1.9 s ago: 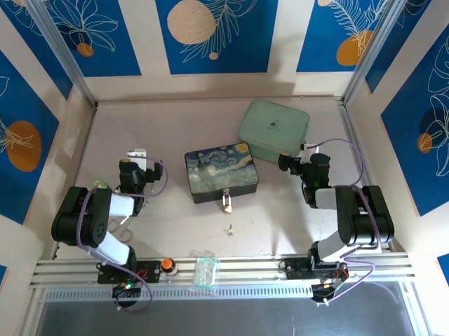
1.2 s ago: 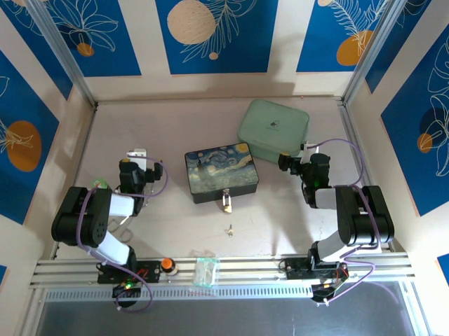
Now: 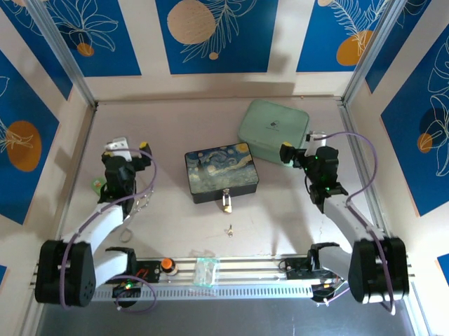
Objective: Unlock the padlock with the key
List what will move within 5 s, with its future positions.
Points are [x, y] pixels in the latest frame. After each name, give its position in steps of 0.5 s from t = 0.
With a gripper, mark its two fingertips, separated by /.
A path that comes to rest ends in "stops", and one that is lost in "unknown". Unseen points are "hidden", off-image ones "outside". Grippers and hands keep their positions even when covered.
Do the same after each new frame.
small metal key: [230, 231] [230, 231] [230, 231] [230, 231] hidden hidden hidden hidden [234, 213] [229, 207] [229, 205]
robot's left gripper: [115, 150]/[141, 144] [115, 156]/[138, 146] [144, 169]/[161, 159] [183, 184]/[203, 184] [190, 195]/[210, 195] [193, 196]/[211, 194] [194, 196]/[212, 193] [194, 195]/[212, 193] [209, 194]/[221, 193] [223, 200]/[228, 200] [230, 199]/[230, 199]
robot's right gripper: [287, 144]/[312, 145] [290, 152]/[312, 158] [266, 172]/[284, 175] [241, 210]/[258, 208] [227, 233]/[238, 229] [228, 233]/[237, 230] [232, 232]/[235, 230] [234, 231]/[235, 230] [237, 217]/[237, 217] [232, 209]/[232, 209] [232, 208]/[232, 208]

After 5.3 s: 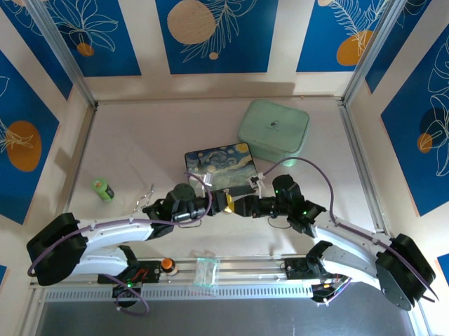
small metal key: [229, 204] [227, 189] [225, 188] [223, 188] [221, 189] [222, 190] [228, 191] [235, 193] [247, 200] [251, 207] [250, 208]
robot's left gripper: [230, 198]/[230, 198] [223, 187]/[223, 187] [222, 183]/[222, 182] [222, 182]/[222, 182] [219, 181]/[219, 181] [218, 182]/[218, 182] [210, 187]/[217, 182] [207, 192]/[220, 190] [217, 207]/[231, 209] [220, 207]/[233, 209] [227, 206]/[232, 207]
robot's right gripper: [230, 206]/[236, 205] [236, 189]/[242, 194] [227, 188]/[229, 191] [224, 188]/[224, 190] [223, 188]/[223, 189] [221, 190]/[221, 190] [222, 190]/[222, 190] [240, 195]/[240, 195] [251, 202]/[251, 202] [253, 208]/[253, 208] [253, 211]/[253, 211]

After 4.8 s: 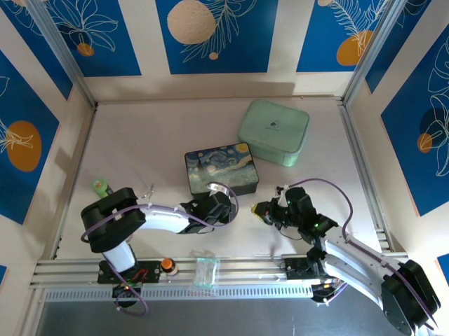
small metal key: [252, 208] [247, 208] [242, 208] [237, 209] [234, 211] [231, 211] [229, 209] [229, 206] [229, 204] [228, 206] [227, 208]
robot's left gripper: [224, 207]/[232, 208] [230, 205]/[232, 205] [230, 206]/[232, 206] [225, 206]/[226, 205] [224, 204]/[225, 203] [223, 204]/[224, 202] [221, 203]/[222, 202] [224, 201]/[224, 200] stops
robot's right gripper: [253, 209]/[253, 209] [250, 214]/[250, 214] [244, 213]/[244, 213] [240, 210]/[240, 210] [238, 214]/[238, 214] [235, 213]/[235, 213] [233, 211]/[233, 211] [231, 209]/[231, 209] [230, 205]/[230, 205] [230, 205]/[230, 205] [229, 204]/[232, 209]

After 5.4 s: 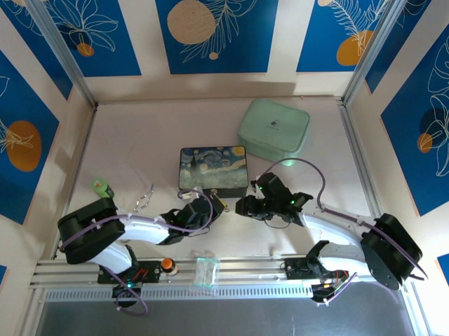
robot's left gripper: [222, 205]/[222, 204] [221, 206]/[222, 205] [221, 206]/[222, 205] [221, 206]/[221, 205] [220, 206]/[221, 206] [221, 207]/[222, 206] [221, 208]/[222, 207] [219, 209]/[220, 208] [216, 211]/[216, 210] [213, 210]/[214, 210] [210, 210]/[212, 210]
robot's right gripper: [237, 209]/[245, 211] [226, 213]/[238, 203] [226, 215]/[232, 207] [224, 212]/[228, 208] [224, 212]/[225, 211] [225, 215]/[225, 214] [226, 216]/[226, 216] [233, 210]/[236, 207] [237, 210]/[245, 206] [244, 207]/[253, 204] [244, 206]/[253, 204]

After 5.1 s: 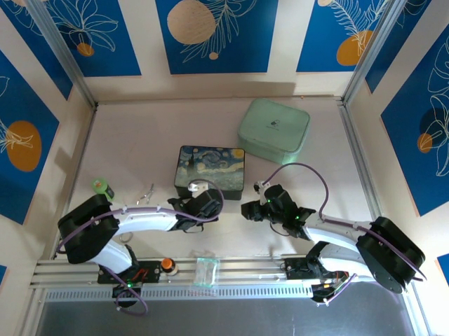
robot's left gripper: [209, 210]/[211, 210] [206, 209]/[210, 208] [203, 209]/[210, 209] [203, 209]/[209, 209] [197, 211]/[203, 211] [198, 211]/[202, 211] [201, 212]/[207, 214] [201, 212]/[210, 214] [189, 203]/[214, 203] [174, 203]/[194, 196] [175, 207]/[194, 200]
robot's right gripper: [244, 206]/[253, 203] [244, 207]/[253, 205] [244, 208]/[253, 205] [244, 208]/[253, 206] [244, 208]/[253, 205] [244, 207]/[252, 205] [244, 207]/[252, 205] [243, 207]/[253, 205] [239, 204]/[258, 200] [211, 205]/[224, 201] [202, 207]/[212, 204]

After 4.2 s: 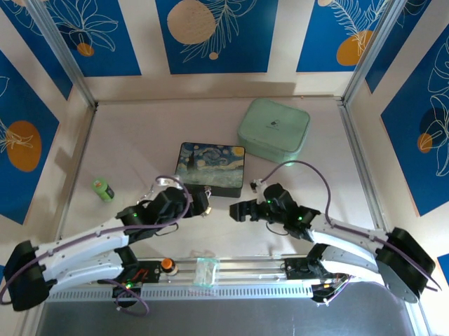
brass padlock: [207, 204] [206, 203] [204, 203] [203, 203] [203, 203] [203, 203] [206, 202] [207, 201] [210, 196] [214, 194] [217, 194]
small metal key: [203, 215] hidden hidden [198, 213] [198, 213] [199, 213] [201, 213] [201, 212] [202, 206] [208, 203] [212, 204]
robot's left gripper: [181, 201]/[204, 197] [175, 205]/[194, 198] [174, 207]/[194, 200] [174, 209]/[193, 202] [173, 209]/[192, 201] [171, 209]/[190, 201] [164, 181]/[187, 173] [173, 175]/[190, 172] stops
robot's right gripper: [231, 207]/[248, 203] [207, 206]/[219, 203] [202, 206]/[210, 204] [200, 206]/[210, 203] [200, 205]/[209, 202] [203, 205]/[207, 204] [208, 204]/[208, 204] [210, 202]/[210, 202] [210, 198]/[210, 198] [220, 194]/[220, 194] [221, 193]/[221, 194]

